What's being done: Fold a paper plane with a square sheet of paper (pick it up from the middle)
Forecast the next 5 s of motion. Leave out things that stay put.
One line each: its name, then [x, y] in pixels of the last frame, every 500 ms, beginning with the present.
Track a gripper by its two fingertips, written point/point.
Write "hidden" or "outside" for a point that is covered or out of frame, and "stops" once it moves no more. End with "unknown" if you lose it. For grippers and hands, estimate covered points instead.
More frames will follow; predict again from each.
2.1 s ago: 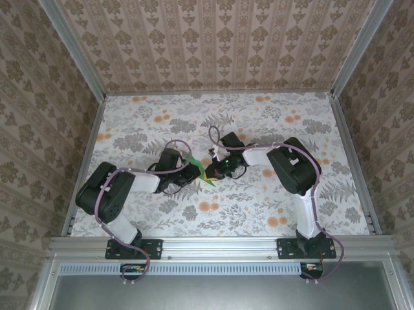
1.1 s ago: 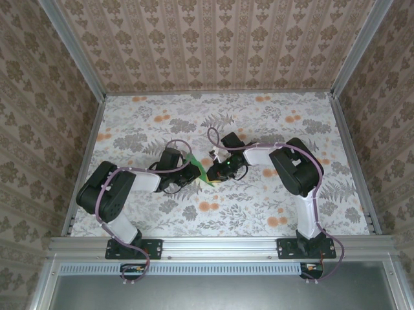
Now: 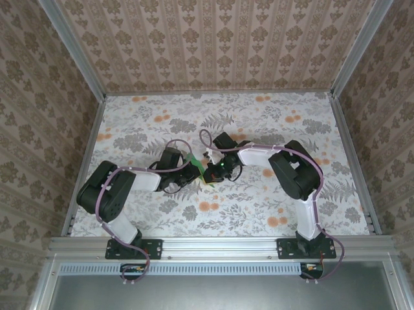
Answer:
robot's left gripper: [199, 174]/[200, 174] [199, 175]/[199, 174] [199, 175]/[199, 174] [199, 174]/[199, 174] [199, 175]/[199, 175] [199, 174]/[200, 174] [200, 173]/[200, 173] [189, 162]/[192, 160] [191, 163]/[193, 161] [191, 168]/[194, 166] [188, 167]/[190, 166]
robot's right gripper: [204, 183]/[205, 183] [205, 185]/[206, 185] [203, 179]/[203, 179] [205, 181]/[205, 181] [212, 188]/[212, 188] [210, 181]/[211, 181] stops

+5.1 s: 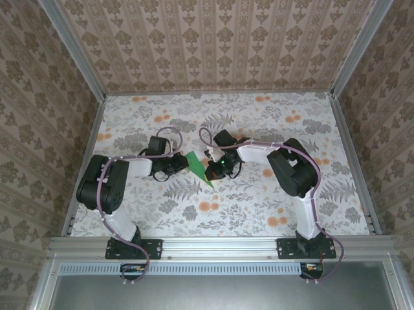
robot's left gripper: [186, 165]/[187, 164] [171, 157]/[172, 156] [196, 161]/[196, 161] [202, 170]/[202, 170] [181, 159]/[181, 159] [179, 154]/[179, 154] [192, 161]/[192, 161] [195, 166]/[195, 166] [195, 166]/[195, 166] [195, 166]/[195, 166] [193, 162]/[206, 159]
robot's right gripper: [207, 181]/[208, 181] [208, 181]/[208, 181] [208, 181]/[208, 181] [208, 181]/[208, 181] [208, 181]/[208, 181] [209, 182]/[209, 182] [209, 182]/[209, 182] [202, 175]/[202, 175] [207, 183]/[207, 183] [223, 190]/[223, 190] [226, 166]/[241, 163]

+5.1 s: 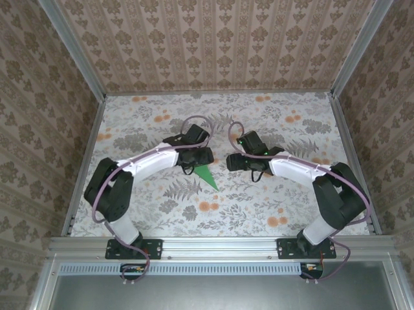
green paper plane: [201, 170] [197, 173] [194, 174] [194, 174] [194, 175] [198, 171] [214, 150] [216, 151] [212, 159] [210, 165] [210, 165]
robot's left gripper: [193, 163]/[208, 159] [188, 169]/[201, 167] [188, 171]/[197, 167] [189, 171]/[201, 166] [190, 173]/[198, 170] [190, 175]/[191, 175] [204, 149]/[204, 149] [205, 162]/[205, 162] [200, 168]/[200, 168] stops
robot's right gripper: [230, 163]/[246, 161] [236, 161]/[253, 160] [235, 162]/[251, 161] [234, 163]/[250, 162] [234, 163]/[250, 162] [233, 163]/[251, 162] [243, 149]/[264, 153] [234, 154]/[248, 157] [211, 168]/[218, 167] [209, 168]/[218, 166] [211, 172]/[218, 171]

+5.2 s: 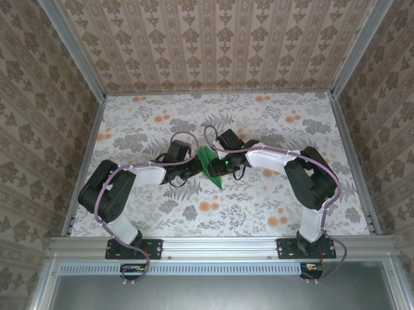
green paper plane: [210, 165] [210, 165] [210, 165] [210, 165] [210, 164] [217, 156] [230, 142] stops
robot's left gripper: [201, 167]/[201, 167] [201, 167]/[201, 167] [202, 168]/[202, 168] [202, 168]/[202, 168] [202, 168]/[202, 168] [190, 166]/[199, 160] [174, 168]/[189, 159] [170, 170]/[188, 160] [154, 164]/[174, 153] [113, 154]/[134, 143] [115, 160]/[138, 156]
robot's right gripper: [210, 173]/[218, 171] [209, 178]/[217, 176] [211, 178]/[218, 176] [214, 176]/[218, 174] [214, 174]/[219, 172] [220, 167]/[221, 167] [233, 149]/[235, 149] [233, 152]/[237, 152] [229, 142]/[239, 142] [261, 114]/[285, 118] [293, 143]/[316, 149]

